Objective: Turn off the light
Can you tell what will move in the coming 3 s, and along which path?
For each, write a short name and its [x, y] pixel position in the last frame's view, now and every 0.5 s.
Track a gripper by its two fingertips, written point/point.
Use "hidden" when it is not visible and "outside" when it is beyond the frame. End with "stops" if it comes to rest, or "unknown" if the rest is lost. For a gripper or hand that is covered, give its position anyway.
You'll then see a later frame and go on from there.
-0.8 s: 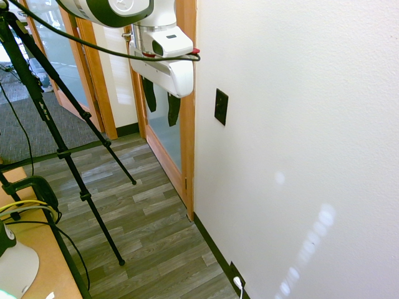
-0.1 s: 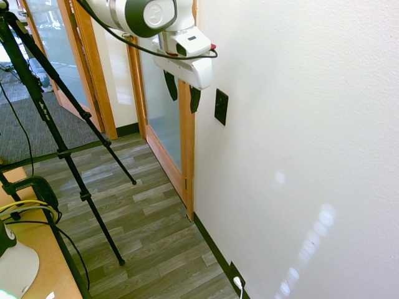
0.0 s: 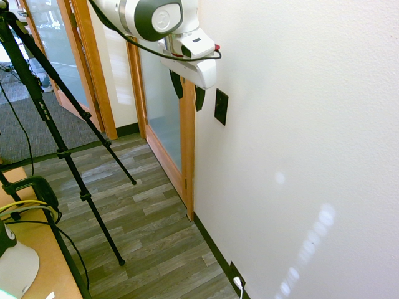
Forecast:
gripper: [201, 108]/[184, 97] [214, 108]/[200, 97] [219, 105]/[210, 96] [219, 103]/[215, 99] [218, 103]/[218, 103] [218, 106]/[218, 106] [208, 110]/[208, 110]

